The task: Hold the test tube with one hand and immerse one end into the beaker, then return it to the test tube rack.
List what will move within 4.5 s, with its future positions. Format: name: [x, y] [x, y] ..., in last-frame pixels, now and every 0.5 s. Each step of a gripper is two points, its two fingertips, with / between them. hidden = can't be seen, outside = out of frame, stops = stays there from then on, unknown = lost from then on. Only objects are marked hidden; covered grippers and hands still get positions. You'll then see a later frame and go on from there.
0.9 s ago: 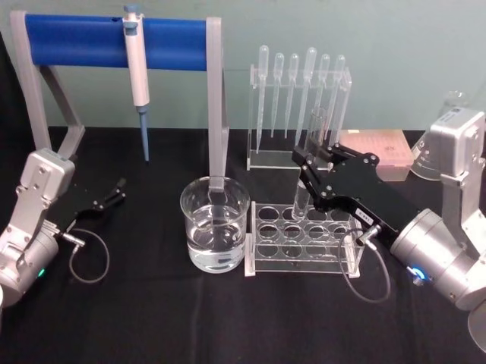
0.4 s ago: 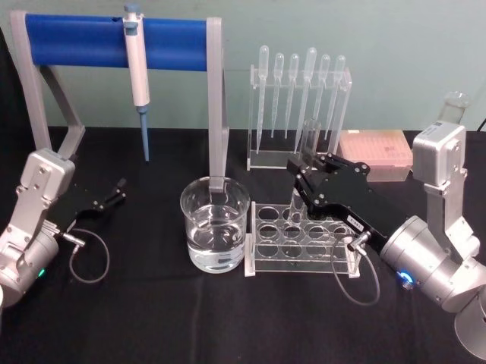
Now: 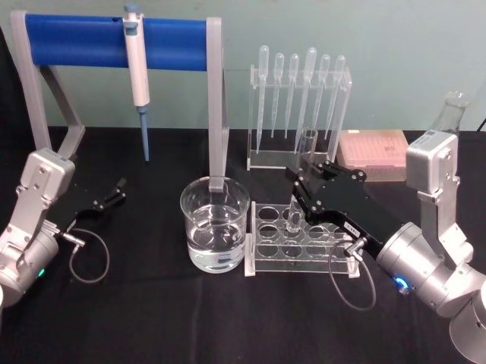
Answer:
clear glass test tube: [301, 181] [300, 193] [299, 202] [298, 211] [296, 219] [295, 223] [294, 227] stops
robot's right gripper: [290, 173]/[300, 166] [289, 185]/[299, 178] [287, 197]/[297, 190] [287, 205]/[297, 198] [283, 212]/[297, 202] [289, 243]/[324, 218] [367, 240]/[417, 218] [396, 213]/[447, 198] [373, 214]/[419, 197] [368, 210]/[413, 193]

